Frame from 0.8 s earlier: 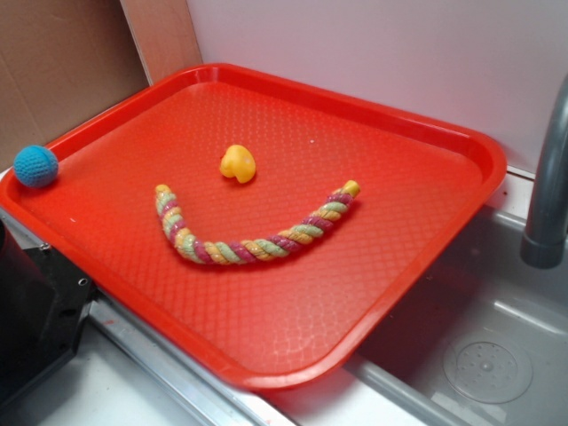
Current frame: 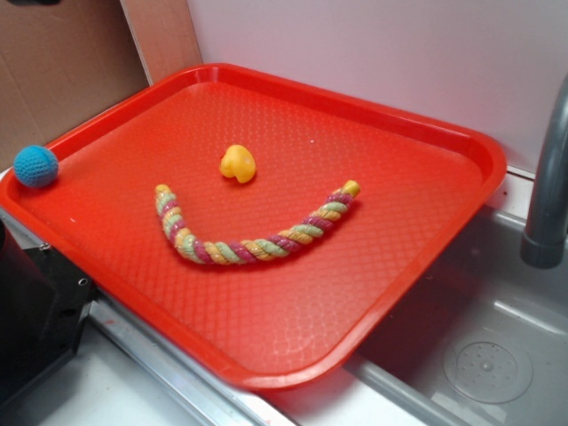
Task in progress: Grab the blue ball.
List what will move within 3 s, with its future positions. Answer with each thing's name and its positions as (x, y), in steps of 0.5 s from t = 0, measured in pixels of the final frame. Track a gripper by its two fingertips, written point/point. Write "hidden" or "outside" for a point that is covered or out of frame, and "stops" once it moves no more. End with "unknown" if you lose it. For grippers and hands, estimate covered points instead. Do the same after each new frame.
blue crocheted ball: (35, 166) (35, 166) (35, 166) (38, 164) (53, 153) (67, 142) (82, 130)
robot's right gripper: outside/(47, 0) (6, 62)/(83, 43) outside/(65, 93) (1, 160)/(68, 136) (17, 182)/(71, 164) (34, 172)/(65, 160) (69, 138)/(100, 135)

